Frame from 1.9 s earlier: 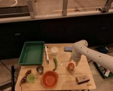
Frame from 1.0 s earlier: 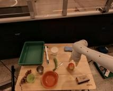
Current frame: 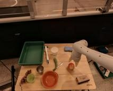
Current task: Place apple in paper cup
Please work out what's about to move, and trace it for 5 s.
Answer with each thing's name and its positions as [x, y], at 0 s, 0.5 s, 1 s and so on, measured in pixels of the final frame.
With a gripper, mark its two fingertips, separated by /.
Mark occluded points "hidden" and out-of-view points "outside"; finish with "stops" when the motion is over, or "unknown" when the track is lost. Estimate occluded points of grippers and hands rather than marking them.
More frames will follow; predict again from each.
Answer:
red apple: [71, 66] [71, 66] [71, 66] [71, 65] [71, 65] [72, 64] [72, 63] [70, 62] [68, 60] [67, 59] [65, 57]
robot's right gripper: [77, 67]/[69, 62] [77, 67]/[69, 62] [78, 68]/[68, 62] [78, 69]/[67, 62] [76, 69]/[69, 64] [73, 67]/[71, 66] [72, 63]/[70, 62] [69, 60]/[68, 59] [66, 58]/[64, 57] [63, 56]/[62, 55] [61, 54]/[60, 54]

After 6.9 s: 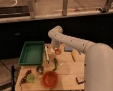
red apple: [58, 52] [57, 51] [56, 50] [56, 49] [55, 48] [55, 47] [54, 48] [54, 48] [54, 48] [53, 48] [53, 48]
robot's right gripper: [57, 52]/[55, 51] [57, 52]/[54, 51] [55, 49]/[55, 49] [55, 48]/[54, 48] [54, 47]/[53, 47] [53, 48]/[53, 47] [53, 48]/[52, 48] [53, 48]/[52, 48] [54, 49]/[51, 48] [57, 50]/[48, 47] [58, 50]/[47, 47]

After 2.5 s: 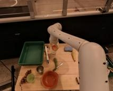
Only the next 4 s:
red apple: [55, 47] [54, 48] [54, 48] [54, 48] [53, 48] [53, 48] [53, 49] [54, 50] [55, 50]
robot's right gripper: [53, 48]/[53, 47] [53, 48]/[52, 48] [53, 48]/[52, 48] [54, 49]/[51, 48] [57, 50]/[48, 47] stops

